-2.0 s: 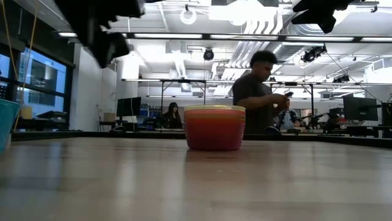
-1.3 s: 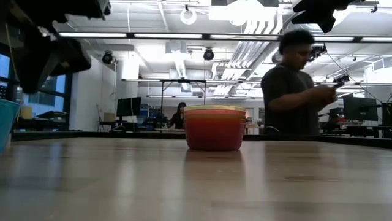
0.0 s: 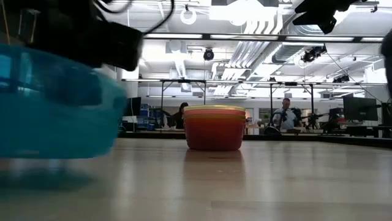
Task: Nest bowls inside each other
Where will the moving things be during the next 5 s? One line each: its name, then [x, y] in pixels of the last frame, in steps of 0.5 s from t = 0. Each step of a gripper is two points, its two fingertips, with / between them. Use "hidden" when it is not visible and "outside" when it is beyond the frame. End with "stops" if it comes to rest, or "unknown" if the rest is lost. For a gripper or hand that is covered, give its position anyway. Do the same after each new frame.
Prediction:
teal plastic bowl: [40, 102] [117, 83] [193, 65] [205, 81] [211, 99] [213, 109] [212, 114] [211, 118] stops
robot's left gripper: [72, 128]/[72, 128] [167, 89]/[167, 89] [190, 69]/[190, 69] [189, 86]/[189, 86] [204, 96]/[204, 96] [195, 104]/[195, 104] [200, 103]/[207, 99] [203, 99]/[212, 93] [230, 7]/outside outside outside
robot's right gripper: [295, 13]/[293, 23] [295, 14]/[294, 25] [286, 14]/[283, 26] [289, 19]/[284, 31] [288, 30]/[283, 40] [288, 35]/[283, 46] [287, 38]/[283, 48] [287, 44]/[283, 54] [286, 49]/[283, 56] [305, 16]/[296, 25] outside/[313, 10]

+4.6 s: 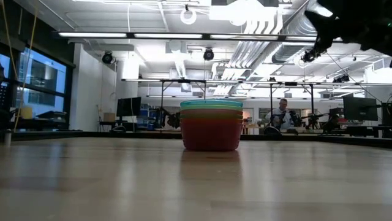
robot's right gripper: [312, 6]/[301, 16] outside/[314, 7] outside/[316, 10] [318, 27]/[309, 36] [310, 34]/[303, 42] [314, 48]/[305, 57] stops

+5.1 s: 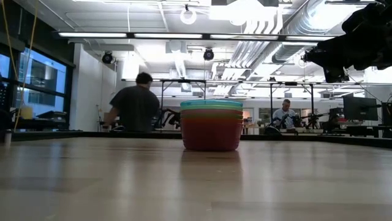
robot's left gripper: outside outside outside outside outside outside outside outside [95, 4]/outside [101, 40]/[90, 26] [99, 46]/[85, 35]

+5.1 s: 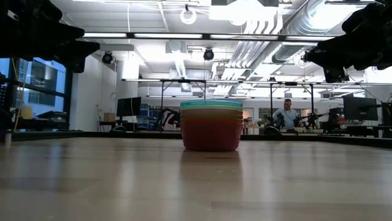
robot's left gripper: [99, 46]/[85, 35] [93, 39]/[74, 26] [87, 32]/[64, 21] [90, 33]/[68, 22] [90, 31]/[69, 20] [100, 43]/[87, 32] stops

